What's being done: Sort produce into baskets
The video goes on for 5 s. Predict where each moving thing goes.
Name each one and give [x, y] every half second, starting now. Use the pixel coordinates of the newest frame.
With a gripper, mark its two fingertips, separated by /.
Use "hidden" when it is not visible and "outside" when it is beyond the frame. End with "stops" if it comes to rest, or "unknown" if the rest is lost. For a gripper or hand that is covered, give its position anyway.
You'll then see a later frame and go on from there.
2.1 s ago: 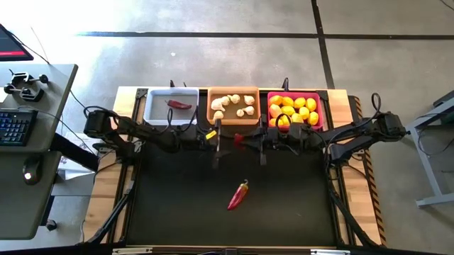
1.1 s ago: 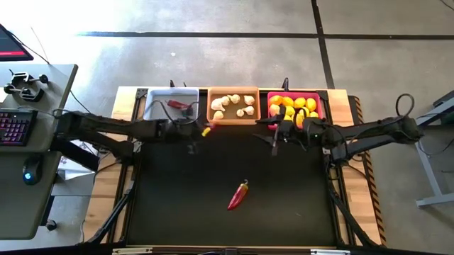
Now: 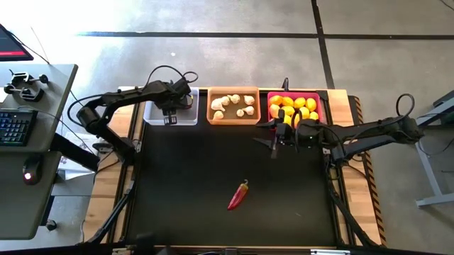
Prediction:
red chili pepper with yellow top: [238, 196] [238, 196] [238, 196] [238, 196] [236, 194] [231, 177] [229, 165] [228, 160] [224, 155] [204, 129] [187, 104]
left gripper: [182, 107]/[182, 115] [187, 106]/[180, 122] [194, 121]/[189, 136] [201, 137]/[197, 151] [204, 146]/[202, 158] [204, 153]/[202, 165] [214, 158]/[210, 171] [218, 161]/[214, 171] [216, 157]/[214, 164] [202, 133]/[202, 139] [191, 108]/[193, 113]
right gripper: [255, 125]/[253, 138] [253, 141]/[254, 154] [248, 158]/[252, 170] [243, 176]/[250, 186] [239, 185]/[245, 191] [236, 171]/[240, 176] [234, 159]/[238, 166] [233, 153]/[237, 162] [234, 151]/[237, 162] [238, 144]/[238, 156] [240, 137]/[238, 152]

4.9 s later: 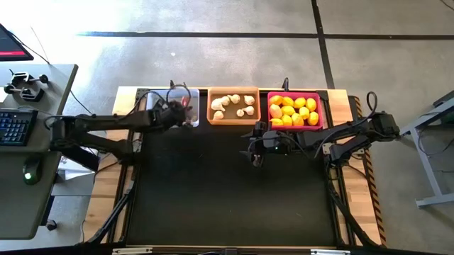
left gripper: [189, 111]/[192, 117] [193, 109]/[195, 114] [191, 107]/[196, 116] [199, 109]/[201, 117] [201, 117]/[202, 125] [202, 123]/[203, 126] [200, 128]/[200, 130] [192, 128]/[192, 131] [185, 130]/[185, 132] [179, 129]/[179, 132] [176, 127]/[176, 129]
right gripper: [240, 137]/[238, 152] [240, 137]/[238, 152] [240, 137]/[238, 152] [242, 139]/[242, 147] [258, 137]/[258, 139] [273, 135]/[273, 137] [280, 135]/[280, 137] [285, 135]/[284, 137] [286, 133]/[286, 136] [287, 129]/[286, 131] [289, 124]/[288, 126]

